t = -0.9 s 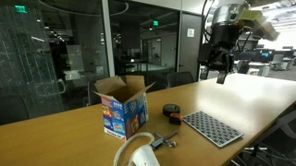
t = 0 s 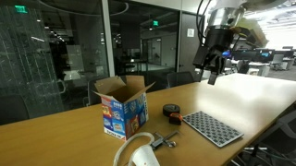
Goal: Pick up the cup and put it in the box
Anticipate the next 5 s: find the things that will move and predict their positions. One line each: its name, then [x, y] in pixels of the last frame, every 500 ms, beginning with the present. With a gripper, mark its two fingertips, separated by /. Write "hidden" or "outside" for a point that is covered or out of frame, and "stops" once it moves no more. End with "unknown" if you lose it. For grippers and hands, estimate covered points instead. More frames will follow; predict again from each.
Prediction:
white cup: [145, 158] [145, 158] [145, 158] [145, 158] [143, 154] [142, 151] [142, 147] [152, 139] [165, 106] [161, 64] [145, 72]
white rope: [132, 149] [132, 149] [132, 149] [132, 149] [130, 148] [127, 147] stops
gripper: [210, 84]/[197, 82] [182, 102]/[171, 102] [155, 130]/[137, 129] [151, 162]/[132, 164] [152, 162]/outside [153, 163]/outside [148, 164]/outside [156, 154]/[145, 158] [182, 122]/[171, 128] [170, 66]/[159, 70] [145, 70]/[135, 71]

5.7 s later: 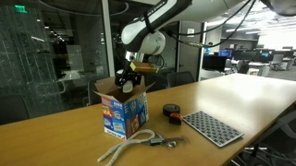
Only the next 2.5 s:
gripper: [131, 91]/[122, 92] [131, 90]/[117, 91] [151, 80]/[138, 84] [173, 54]/[159, 59] [200, 57]/[183, 61] [240, 77]/[225, 82]

